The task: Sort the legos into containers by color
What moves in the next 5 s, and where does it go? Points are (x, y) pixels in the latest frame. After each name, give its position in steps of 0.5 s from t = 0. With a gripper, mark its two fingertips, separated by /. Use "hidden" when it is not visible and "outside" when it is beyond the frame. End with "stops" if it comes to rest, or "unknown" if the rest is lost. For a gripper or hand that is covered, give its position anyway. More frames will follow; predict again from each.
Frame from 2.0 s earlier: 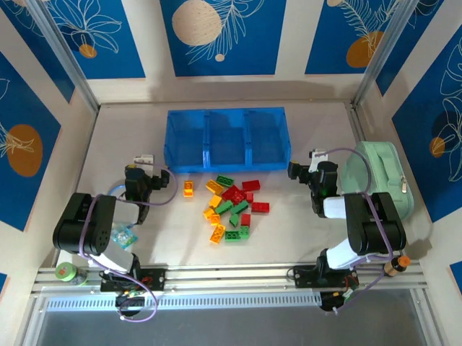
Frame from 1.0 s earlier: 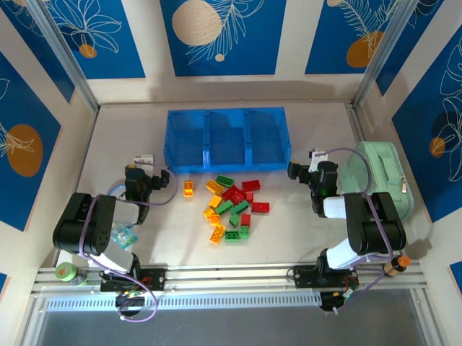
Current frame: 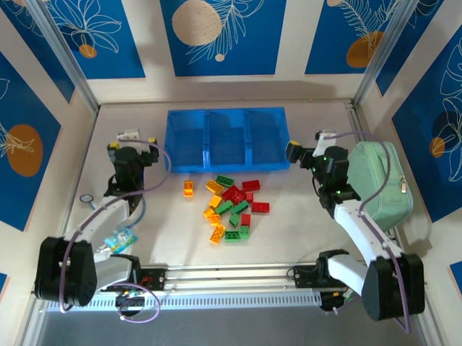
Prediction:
small yellow lego brick: (188, 189) (188, 189) (188, 189) hidden hidden hidden hidden (193, 154) (195, 153) stops
robot's left gripper: (120, 144)/(149, 141) (157, 159)/(184, 161) (174, 186)/(198, 187) (180, 189)/(202, 189) (183, 188)/(197, 188) (184, 182)/(191, 182) (180, 155)/(187, 154) (176, 149)/(193, 147) (179, 152)/(198, 151) (192, 189)/(211, 192) (209, 220)/(224, 227)
robot's right gripper: (294, 143)/(320, 144) (279, 152)/(302, 156) (268, 164)/(287, 166) (267, 172)/(286, 173) (267, 176)/(285, 178) (266, 178)/(284, 179) (259, 185)/(276, 185) (253, 195)/(270, 192) (249, 202)/(266, 198) (244, 197)/(260, 193) (250, 191)/(267, 189)

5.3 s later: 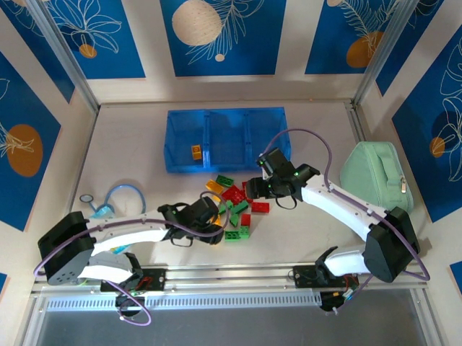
long yellow lego brick: (217, 234) (217, 234) hidden hidden (193, 168) hidden (179, 158) stops
robot's left gripper: (204, 229)/(218, 234) (207, 235)/(221, 241) (208, 235)/(219, 239) (209, 224)/(216, 226) (191, 175)/(198, 174) (184, 157)/(192, 157) (179, 152)/(196, 150) (171, 169)/(189, 168) (173, 182)/(190, 180) stops
robot's right gripper: (252, 191)/(268, 189) (252, 192)/(269, 190) (254, 194)/(270, 192) (258, 195)/(273, 194) (257, 195)/(272, 194) (259, 199)/(274, 198) (252, 203)/(268, 201) (237, 213)/(253, 205) (238, 236)/(254, 231) (242, 234)/(251, 232) (238, 216)/(246, 214)

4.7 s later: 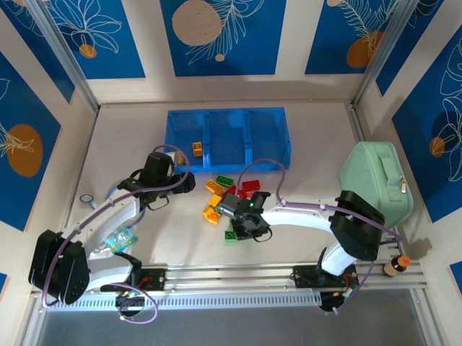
green lego brick: (232, 236) (232, 236) (232, 236) (232, 236) hidden hidden hidden hidden hidden (258, 174) (261, 175)
robot's left gripper: (174, 183)/(191, 181) (175, 184)/(193, 184) (167, 185)/(186, 186) (187, 204)/(204, 210) (218, 222)/(233, 233) (228, 225)/(243, 237) (226, 229)/(239, 242) (229, 231)/(237, 239) (228, 225)/(235, 233) (218, 173)/(227, 176) (225, 182)/(238, 188)
robot's right gripper: (243, 233)/(251, 232) (233, 185)/(240, 184) (227, 154)/(233, 153) (220, 139)/(235, 137) (233, 148)/(250, 146) (246, 167)/(262, 167) (256, 178)/(272, 179) (263, 178)/(279, 180) (267, 177)/(283, 179) (270, 180)/(286, 182) (272, 184)/(288, 187)

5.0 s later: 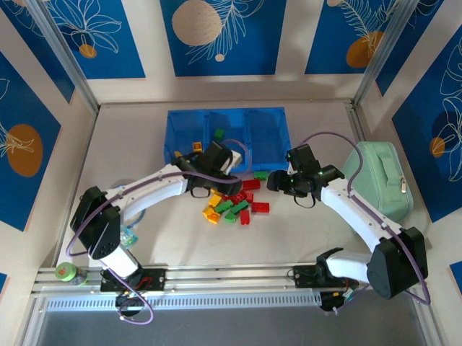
small green lego brick: (230, 217) hidden hidden hidden hidden hidden hidden (226, 147) stops
robot's left gripper: (225, 181)/(237, 187) (223, 213)/(235, 223) (223, 216)/(235, 225) (227, 215)/(235, 221) (226, 196)/(233, 201) (220, 148)/(227, 150) (218, 140)/(234, 144) (203, 157)/(219, 160) (195, 182)/(210, 183) (193, 178)/(208, 178) (195, 174)/(209, 174)
robot's right gripper: (272, 184)/(288, 187) (271, 184)/(286, 188) (270, 185)/(286, 188) (270, 184)/(285, 187) (270, 185)/(285, 188) (270, 185)/(286, 188) (271, 188)/(286, 191) (260, 182)/(276, 184) (253, 176)/(269, 175) stops

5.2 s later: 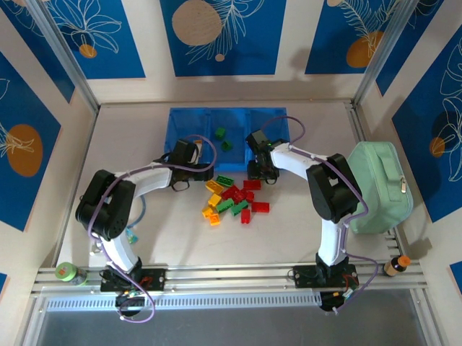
red lego brick: (245, 216) (245, 216) (245, 216) (245, 216) (245, 216) (245, 216) (245, 216) (245, 216) hidden hidden (268, 147)
robot's left gripper: (195, 172)/(209, 172) (191, 177)/(206, 177) (179, 179)/(196, 180) (174, 188)/(191, 188) (181, 190)/(197, 192) (189, 191)/(205, 193) (189, 192)/(205, 194) (188, 192)/(204, 193) (188, 192)/(205, 195) (190, 195)/(206, 199) (195, 198)/(211, 204)
robot's right gripper: (255, 177)/(268, 176) (253, 176)/(264, 175) (236, 142)/(247, 141) (224, 143)/(240, 139) (234, 159)/(251, 155) (253, 207)/(271, 204) (243, 219)/(259, 216) (242, 218)/(252, 216) (247, 203)/(255, 202) (265, 148)/(273, 148) (264, 141)/(277, 143)

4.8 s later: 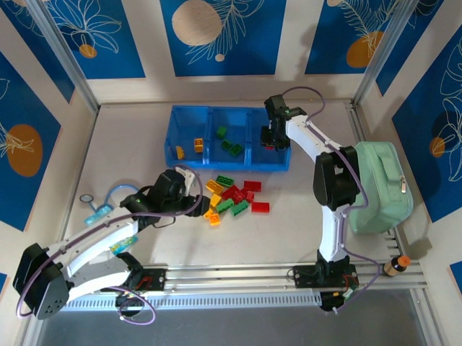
long green lego brick: (224, 205) (224, 205) (224, 205) hidden hidden hidden hidden hidden hidden (219, 158) hidden
robot's left gripper: (191, 197)/(207, 202) (202, 200)/(218, 207) (220, 202)/(232, 210) (226, 201)/(234, 207) (221, 200)/(229, 205) (221, 202)/(228, 207) (221, 201)/(231, 209) (221, 206)/(229, 213) (220, 210)/(226, 215) (222, 183)/(227, 186) (221, 153)/(226, 154)
robot's right gripper: (266, 145)/(274, 145) (262, 140)/(277, 141) (265, 148)/(282, 149) (269, 161)/(284, 162) (270, 166)/(285, 167) (269, 167)/(285, 169) (271, 169)/(286, 171) (275, 171)/(290, 174) (277, 172)/(292, 175) (278, 173)/(293, 176) (277, 179)/(291, 182)

